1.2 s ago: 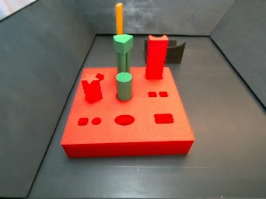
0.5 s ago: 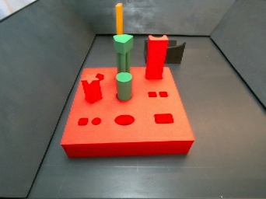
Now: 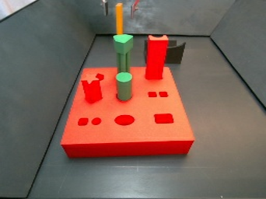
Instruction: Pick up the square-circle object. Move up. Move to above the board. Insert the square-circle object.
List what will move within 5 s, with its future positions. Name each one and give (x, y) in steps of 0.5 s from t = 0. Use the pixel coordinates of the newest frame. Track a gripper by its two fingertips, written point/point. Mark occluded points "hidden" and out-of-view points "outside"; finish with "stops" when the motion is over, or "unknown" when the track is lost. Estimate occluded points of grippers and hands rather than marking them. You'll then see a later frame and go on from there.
orange two-pronged square-circle peg: (120, 25) (119, 25) (117, 25) (117, 21) (117, 16) (120, 7) (122, 2) (119, 2) (120, 3) (123, 4) (125, 6)
gripper: (132, 17)/(109, 15) (125, 20)/(115, 19) (123, 20)/(112, 19) (124, 20)/(113, 20) (123, 6)/(112, 6) outside outside outside outside outside outside

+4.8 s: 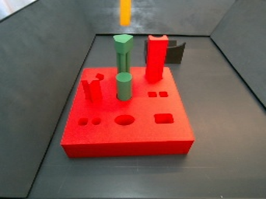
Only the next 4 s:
orange two-pronged square-circle peg: (125, 4) (125, 8) (124, 15) (118, 23) (103, 29) (98, 44) (81, 67) (80, 76) (80, 82)
gripper: outside outside outside outside (105, 8)/outside (93, 40)/(94, 28) (72, 68)/(77, 54) (71, 76)/(76, 62) (72, 83)/(76, 68)

